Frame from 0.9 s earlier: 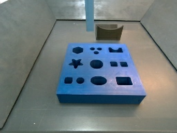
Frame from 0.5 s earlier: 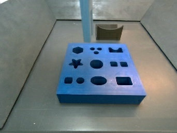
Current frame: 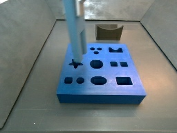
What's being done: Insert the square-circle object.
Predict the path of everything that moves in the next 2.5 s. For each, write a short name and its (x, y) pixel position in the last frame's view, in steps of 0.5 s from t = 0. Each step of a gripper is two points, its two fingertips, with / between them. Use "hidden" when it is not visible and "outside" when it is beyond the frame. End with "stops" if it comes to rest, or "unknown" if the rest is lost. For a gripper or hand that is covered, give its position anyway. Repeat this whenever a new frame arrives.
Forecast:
light blue square-circle peg: (76, 27) (72, 47) (73, 48) (73, 50) (71, 53) (69, 55)
gripper: (81, 15)/(65, 13) (75, 41)/(64, 35) (75, 43)/(65, 36) (71, 44)/(67, 36) (64, 49)/(66, 39) (60, 54)/(64, 44)

